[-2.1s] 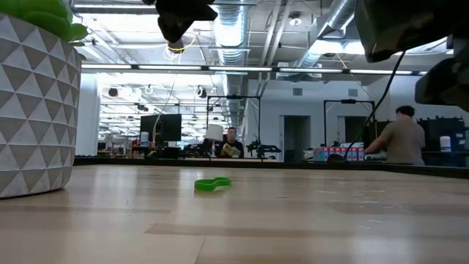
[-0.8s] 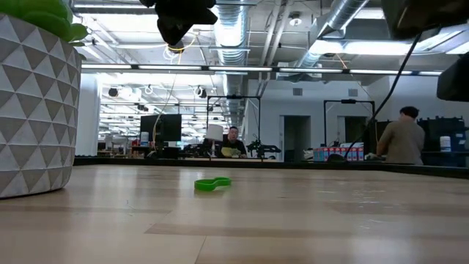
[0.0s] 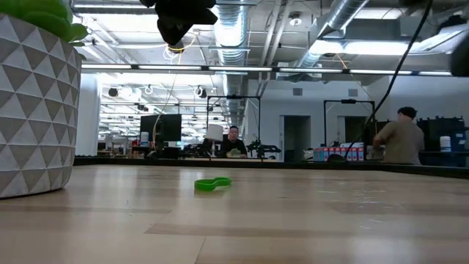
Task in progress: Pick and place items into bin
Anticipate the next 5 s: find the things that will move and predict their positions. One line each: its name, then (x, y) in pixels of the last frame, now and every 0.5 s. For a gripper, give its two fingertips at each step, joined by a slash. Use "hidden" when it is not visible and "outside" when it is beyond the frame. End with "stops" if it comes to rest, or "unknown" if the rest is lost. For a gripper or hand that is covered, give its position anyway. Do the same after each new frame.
green rubber band: (213, 184) (213, 184) (213, 184) (213, 184) (213, 184) (213, 184) (213, 184) (213, 184) (213, 184) (213, 184) (239, 148)
robot's left gripper: (217, 19)/(215, 6) (217, 19)/(215, 6) (217, 19)/(215, 6) (215, 24)/(214, 11) (221, 20)/(220, 7) (216, 22)/(215, 9) (226, 18)/(226, 6) (214, 67)/(217, 61) (216, 155)/(220, 153) (215, 181)/(219, 182) (228, 185)/(228, 185)

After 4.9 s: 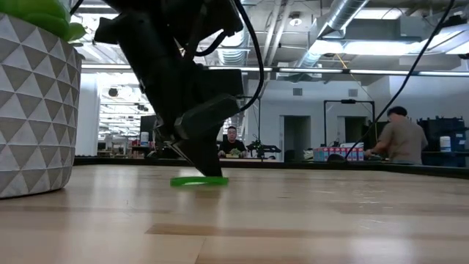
green rubber band: (199, 181) (396, 16) hidden hidden hidden (350, 16) hidden hidden hidden hidden (270, 10)
robot's left gripper: (214, 196)/(214, 196) outside outside outside outside outside outside outside outside outside outside
robot's right gripper: outside outside outside outside outside outside outside outside outside outside outside/(345, 7)

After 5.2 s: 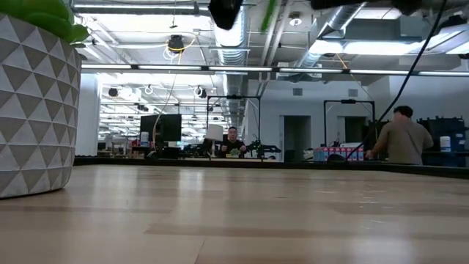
green rubber band: (270, 10) (264, 9) (258, 9) (257, 8) (264, 8) (262, 11) (261, 11) (283, 26) (297, 32) hidden hidden
robot's left gripper: outside outside outside outside outside outside outside outside outside outside (277, 31)/(281, 26)
robot's right gripper: outside/(316, 6) outside outside outside outside/(284, 20) (266, 12)/(272, 24) (275, 11)/(275, 11) (278, 7)/(279, 11) (274, 5)/(278, 19) (286, 19)/(286, 20) outside

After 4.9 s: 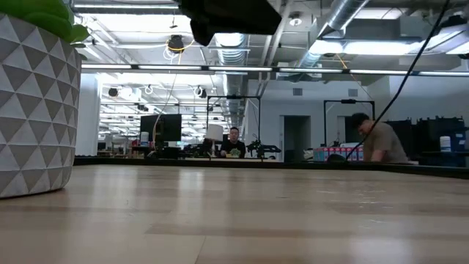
robot's left gripper: (279, 28)/(282, 22) (277, 33)/(281, 27) (277, 33)/(281, 27) (271, 46)/(275, 40) outside outside outside outside (111, 25)/(106, 17) (111, 54)/(107, 48) (110, 55)/(106, 48)
robot's right gripper: outside outside outside outside outside outside outside outside outside/(408, 7) stops

